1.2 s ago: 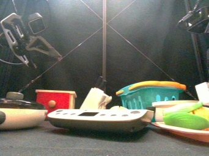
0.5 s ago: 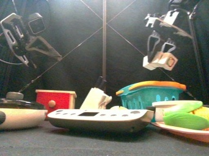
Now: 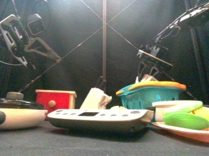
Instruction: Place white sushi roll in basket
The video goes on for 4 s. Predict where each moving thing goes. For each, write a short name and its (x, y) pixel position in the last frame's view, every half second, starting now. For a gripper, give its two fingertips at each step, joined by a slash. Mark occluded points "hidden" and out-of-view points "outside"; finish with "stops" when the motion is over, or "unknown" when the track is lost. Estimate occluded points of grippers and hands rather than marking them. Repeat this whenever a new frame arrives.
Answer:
white block with red label: (149, 83) (150, 100) (151, 106) (151, 107) (151, 107) hidden hidden hidden hidden
left gripper: (60, 60)/(59, 62) (60, 64)/(58, 66) (60, 66)/(58, 68) (59, 64)/(58, 65) (59, 61)/(57, 63) (58, 62)/(57, 64) (60, 60)/(59, 62) (58, 58)/(57, 60) (57, 62)/(55, 64)
right gripper: (139, 84)/(149, 83) (142, 102)/(152, 100) (143, 108)/(153, 106) (143, 108)/(154, 107) (143, 108)/(154, 107) (140, 107)/(158, 106) (139, 102)/(158, 102) (140, 103)/(159, 104) (140, 108)/(158, 108)

